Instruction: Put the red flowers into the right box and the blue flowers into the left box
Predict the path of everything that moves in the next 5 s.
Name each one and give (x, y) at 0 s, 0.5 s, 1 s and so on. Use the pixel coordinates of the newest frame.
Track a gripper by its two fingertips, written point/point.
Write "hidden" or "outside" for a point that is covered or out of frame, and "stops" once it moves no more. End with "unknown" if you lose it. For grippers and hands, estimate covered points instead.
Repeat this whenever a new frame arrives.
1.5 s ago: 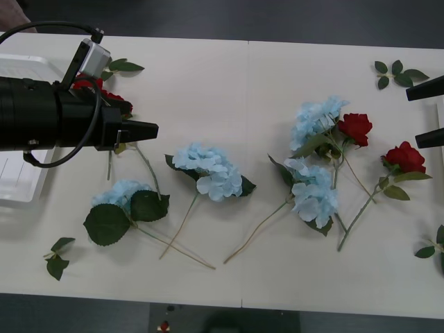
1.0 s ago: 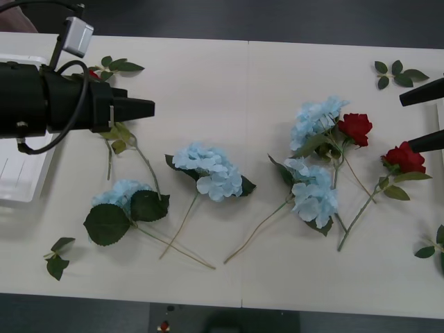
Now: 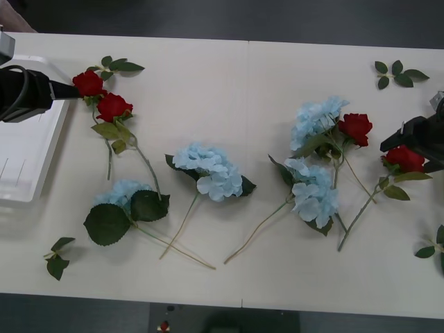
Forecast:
red rose with leaves: (390, 185) (390, 185) (390, 185) (390, 185) (390, 185) (390, 186) (399, 175) (413, 157) hidden hidden hidden
red rose with leaves: (123, 135) (123, 135) (123, 135) (123, 135) (125, 136) (130, 137) (137, 136) (138, 133) stops
robot's left gripper: (74, 93)/(44, 106) (73, 97)/(41, 110) (81, 94)/(50, 109) (94, 105)/(63, 117) (105, 112)/(74, 122) (111, 124)/(80, 131) (120, 128)/(89, 135) (113, 118)/(82, 124) (113, 116)/(85, 121) (97, 119)/(97, 119) (97, 112)/(97, 112)
robot's right gripper: (385, 148)/(423, 167) (384, 173)/(423, 195) (360, 181)/(396, 203) (360, 181)/(392, 204) (365, 185)/(391, 204) (378, 194)/(378, 194) (381, 185)/(381, 185) (443, 146)/outside outside outside outside

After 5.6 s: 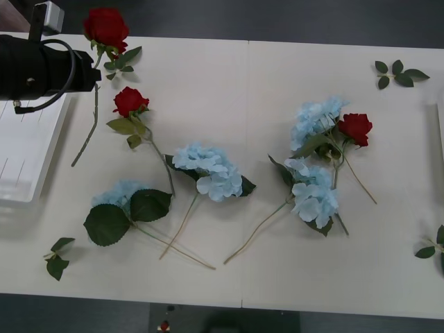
red rose with bare stem: (99, 68) (188, 65) (287, 37) (317, 31) (320, 30) (321, 30) (321, 30) (321, 30) hidden hidden hidden
robot's left gripper: (97, 74)/(97, 74) (183, 74)/(182, 74) (291, 30)/(291, 31) (318, 25)/(317, 25) (320, 22)/(319, 22) (320, 22)/(319, 22) (320, 22)/(319, 22) (320, 21)/(318, 23) (343, 6)/(299, 36) (328, 8)/(283, 39) (190, 15)/(159, 52)
robot's right gripper: outside (395, 131)/(427, 140) (356, 111)/(371, 122) (393, 86)/(386, 104) (364, 63)/(356, 83) (328, 83)/(328, 89) (305, 84)/(306, 88) (306, 85)/(306, 86) (312, 80)/(312, 80) (376, 85)/(376, 85) outside

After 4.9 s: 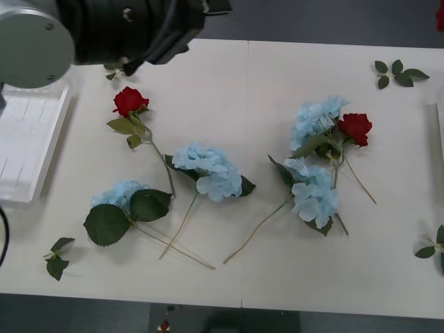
red rose with leaves: (139, 130) (139, 130) (139, 130) (139, 130) (139, 130) (139, 130) (139, 130) (139, 131) (141, 130) (145, 119) (147, 106)
robot's left gripper: (222, 5)/(186, 41) (127, 68)/(97, 92) (119, 93)/(87, 111) (142, 122)/(111, 137) (158, 118)/(128, 134) (159, 122)/(128, 134) (158, 125)/(127, 135) (151, 126)/(129, 132) (141, 131)/(141, 131) (140, 121)/(140, 121) (155, 76)/(155, 76)
robot's right gripper: outside outside outside outside outside (414, 135)/(442, 128) (360, 153)/(383, 142) (341, 159)/(366, 147) (330, 162)/(355, 150) (326, 167)/(349, 156) (336, 161)/(337, 161)

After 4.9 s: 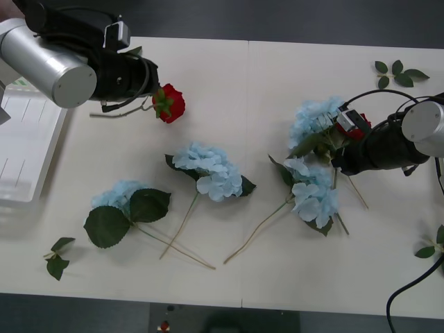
red rose with leaves: (146, 103) (154, 120) (159, 131) (160, 131) (160, 131) (160, 131) (160, 131) (160, 131) (162, 132) (165, 132) (174, 98)
robot's left gripper: (151, 85)/(151, 85) (152, 68)/(150, 68) (159, 63)/(129, 67) (159, 90)/(125, 91) (173, 117)/(141, 115) (183, 126)/(152, 126) (187, 133)/(156, 134) (183, 128)/(152, 127) (177, 126)/(160, 125) (168, 125)/(168, 125) (180, 103)/(180, 103)
robot's right gripper: (334, 162)/(340, 160) (331, 160)/(340, 157) (340, 149)/(361, 138) (353, 133)/(365, 125) (353, 111)/(355, 118) (359, 90)/(352, 109) (362, 80)/(351, 100) (361, 86)/(352, 95) (360, 100)/(354, 84) (363, 100)/(362, 68) (363, 92)/(365, 60)

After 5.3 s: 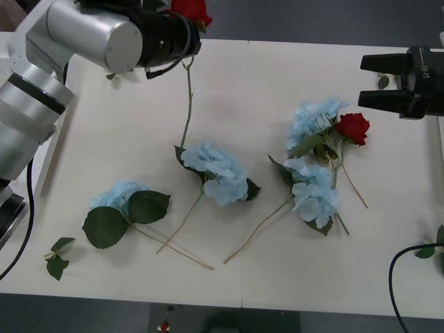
red rose with leaves: (187, 50) (264, 30) (340, 10) (353, 14) (354, 15) (363, 18) (372, 20) (413, 41) hidden hidden hidden
robot's left gripper: (191, 44)/(190, 45) outside outside outside outside outside outside outside/(296, 7) (182, 113)/(149, 142) (129, 171)/(99, 203) (138, 213)/(106, 241)
robot's right gripper: (360, 93)/(362, 62) (354, 87)/(351, 71) (354, 45)/(343, 58) (356, 33)/(342, 49) (342, 46)/(342, 47) (342, 46)/(342, 47) (349, 51)/(348, 51) (419, 81)/(419, 82) outside outside outside

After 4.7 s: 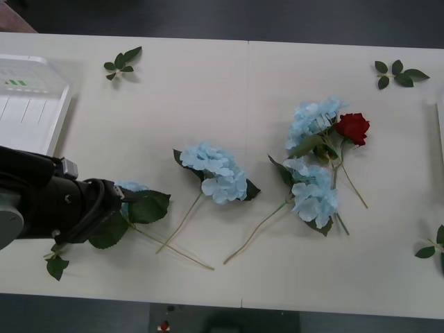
blue hydrangea with broad leaves: (133, 219) (133, 219) (129, 224) (127, 224) (125, 226) (115, 201) hidden hidden (6, 140) stops
blue hydrangea: (321, 138) (321, 138) (321, 138) (321, 138) (321, 138) (321, 138) (317, 140) (313, 143) (316, 131) (323, 84) (273, 33)
robot's left gripper: (133, 197)/(101, 227) (149, 201)/(119, 228) (159, 208)/(127, 231) (147, 224)/(114, 242) (130, 232)/(125, 234) (118, 214)/(118, 214) (50, 130)/(50, 131) outside outside outside (35, 63)/outside
robot's right gripper: outside outside (435, 126)/outside (372, 138)/(394, 121) (341, 157)/(363, 142) (326, 173)/(348, 159) (323, 173)/(346, 159) (324, 169)/(328, 167) (327, 164)/(327, 164) (327, 123)/(327, 123) (272, 79)/(272, 79)

